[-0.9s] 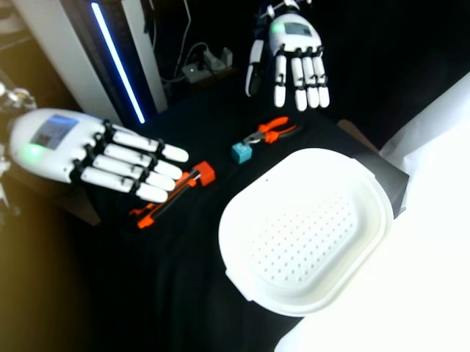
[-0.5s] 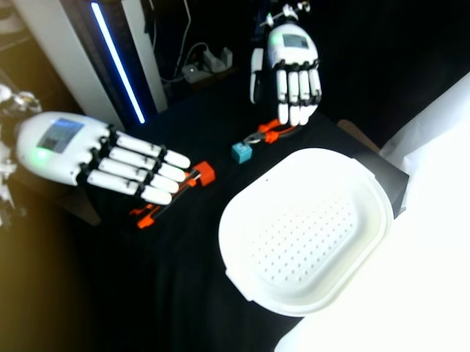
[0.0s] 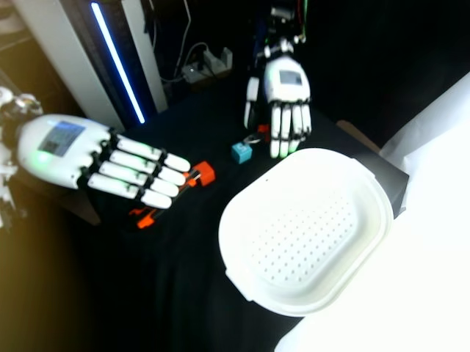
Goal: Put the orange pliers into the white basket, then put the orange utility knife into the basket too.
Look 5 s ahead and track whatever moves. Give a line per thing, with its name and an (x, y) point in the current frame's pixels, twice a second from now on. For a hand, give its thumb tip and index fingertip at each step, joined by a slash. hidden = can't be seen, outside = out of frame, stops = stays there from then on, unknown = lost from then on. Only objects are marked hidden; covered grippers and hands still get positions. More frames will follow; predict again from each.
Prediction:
orange pliers: (273, 131) (279, 125) (294, 103) (304, 138) (310, 177) (311, 202) (312, 213) stops
orange and black utility knife: (164, 199) (164, 199) (164, 199) (164, 199) (164, 199) (164, 199) (164, 199) (144, 178) (181, 174) (247, 198) (289, 239)
left robot hand: (141, 156)/(189, 166) (142, 156)/(189, 166) (142, 156)/(189, 166) (145, 157)/(192, 167) (150, 160)/(195, 172) (159, 166)/(201, 181) (165, 182)/(200, 202) (159, 143)/(186, 184) (205, 129)/(231, 165) (271, 160)/(289, 183) (305, 176)/(336, 197)
right robot hand: (247, 127)/(274, 156) (250, 133)/(274, 143) (267, 113)/(293, 116) (279, 146)/(306, 161) (286, 162)/(321, 187) (284, 132)/(341, 159) (277, 106)/(332, 122) (278, 100)/(329, 111) (275, 99)/(324, 111) (272, 98)/(316, 112) (274, 98)/(317, 110)

